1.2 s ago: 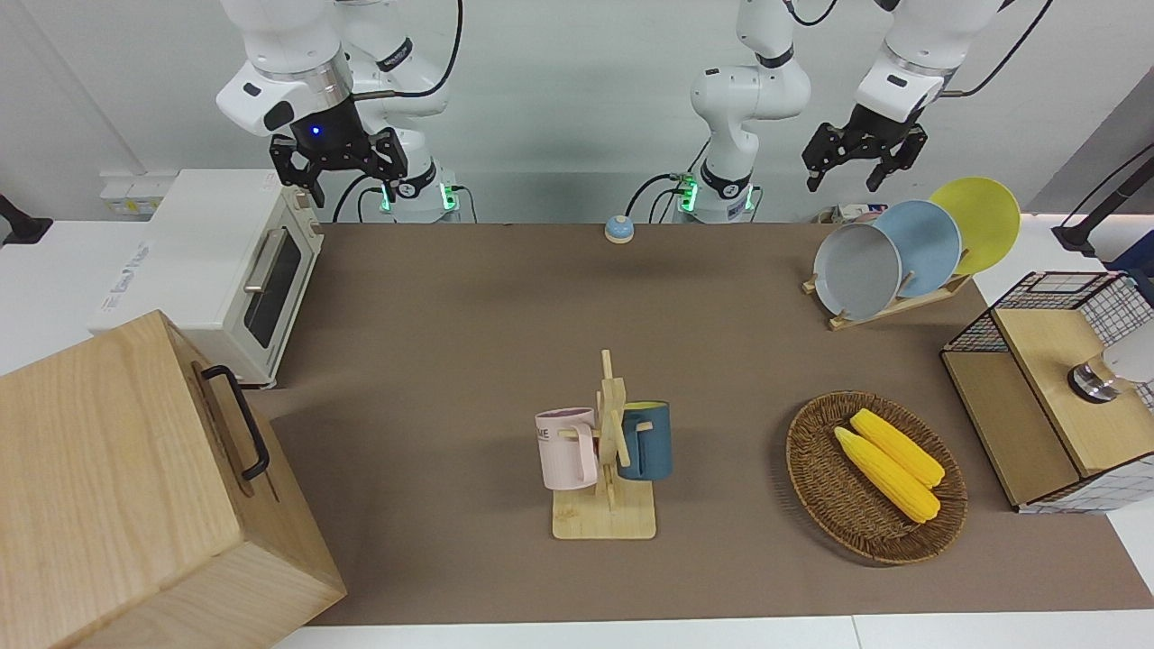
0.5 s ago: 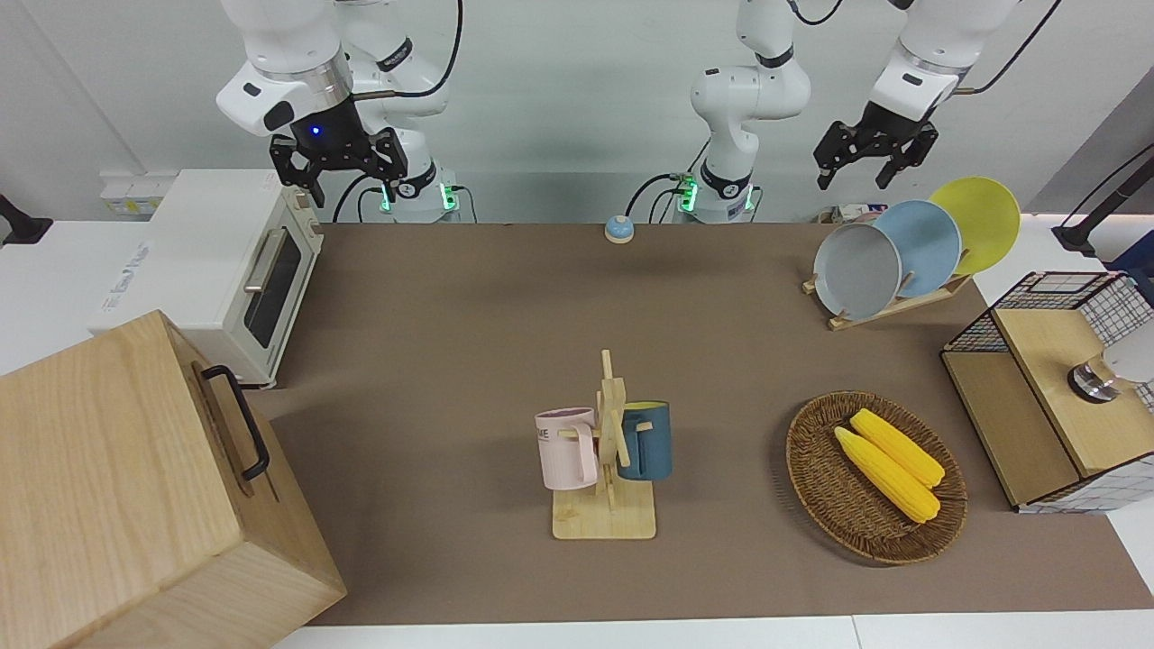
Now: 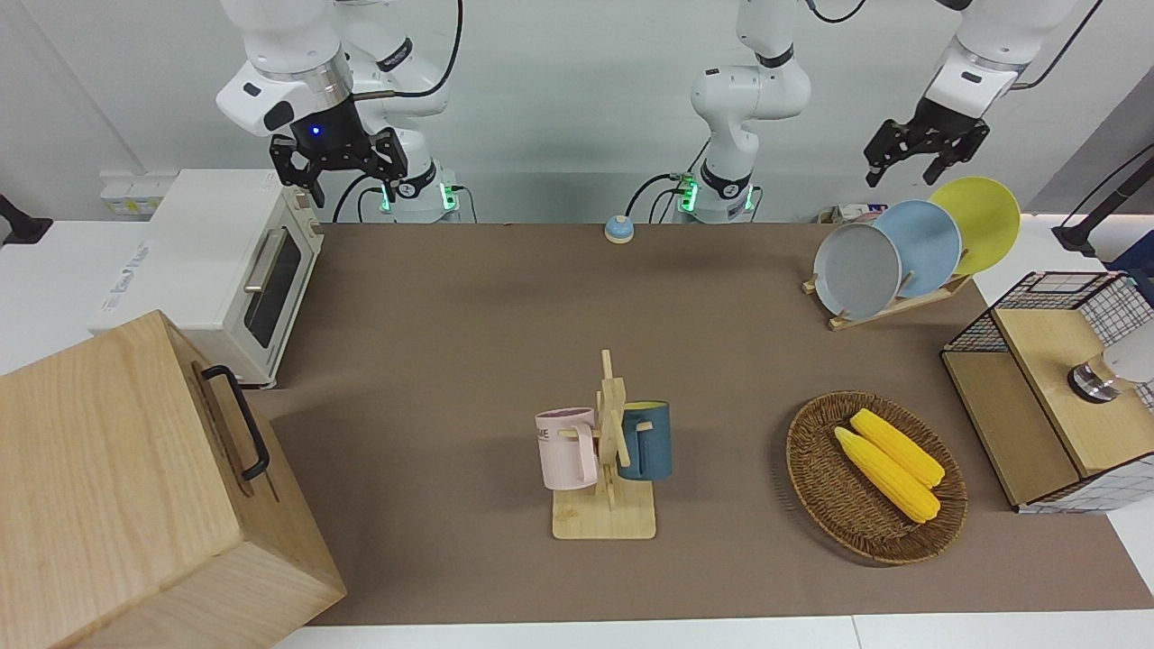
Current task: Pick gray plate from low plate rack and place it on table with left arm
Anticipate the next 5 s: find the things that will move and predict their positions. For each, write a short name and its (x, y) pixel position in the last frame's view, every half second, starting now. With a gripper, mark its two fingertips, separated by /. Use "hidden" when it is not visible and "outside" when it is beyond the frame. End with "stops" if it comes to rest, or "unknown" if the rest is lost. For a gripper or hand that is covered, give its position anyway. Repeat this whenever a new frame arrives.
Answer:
gray plate: (856, 270) (856, 270) (856, 270) (856, 270) (856, 270) (856, 270) (856, 270) (856, 270) (856, 269) (854, 247) (851, 225)
robot's left gripper: (869, 184)/(922, 181) (898, 182)/(950, 176) (887, 202)/(937, 196) (878, 227)/(927, 220) (873, 247)/(920, 239) (861, 259)/(906, 252) (857, 262)/(901, 256) (872, 264)/(881, 262) (875, 263)/(879, 262) (889, 240)/(893, 239) (858, 217)/(862, 217)

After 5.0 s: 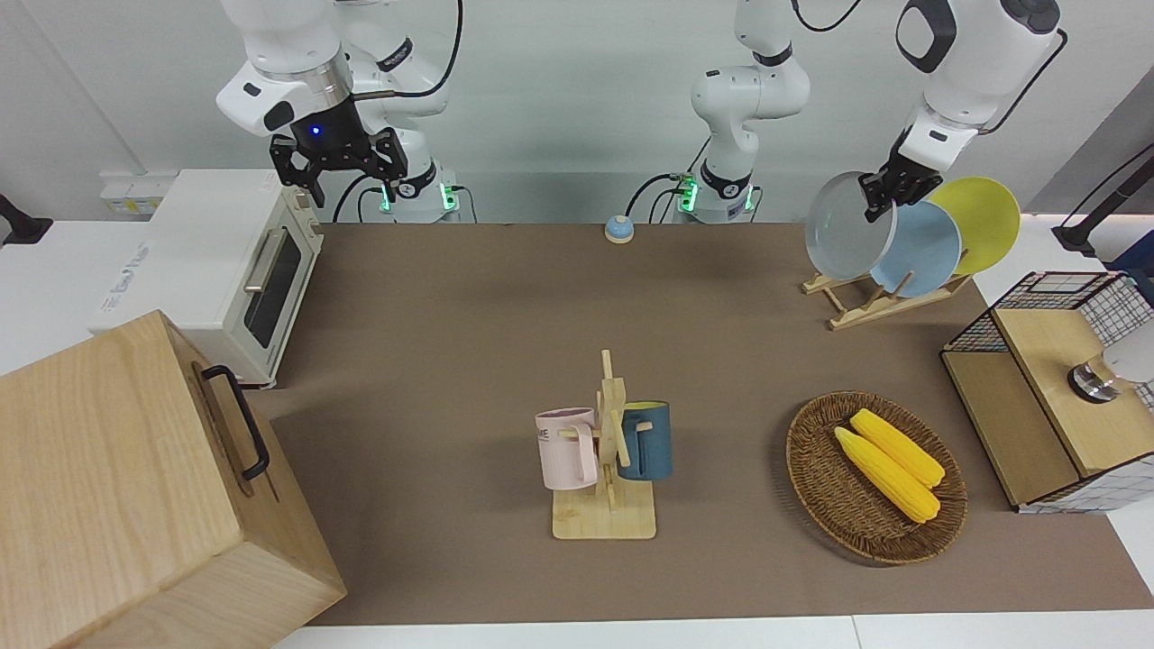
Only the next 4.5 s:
gray plate: (851, 225) (777, 229) (754, 243) (744, 265) (730, 287) (726, 289) (719, 300) stops
robot's left gripper: (858, 217)/(862, 217) (799, 225)/(803, 225) (770, 254)/(773, 255) (758, 277)/(761, 278) (751, 288)/(753, 289) (745, 289)/(755, 293) (748, 284)/(779, 298) (783, 277)/(820, 290) (840, 235)/(886, 242) (865, 191)/(917, 198)

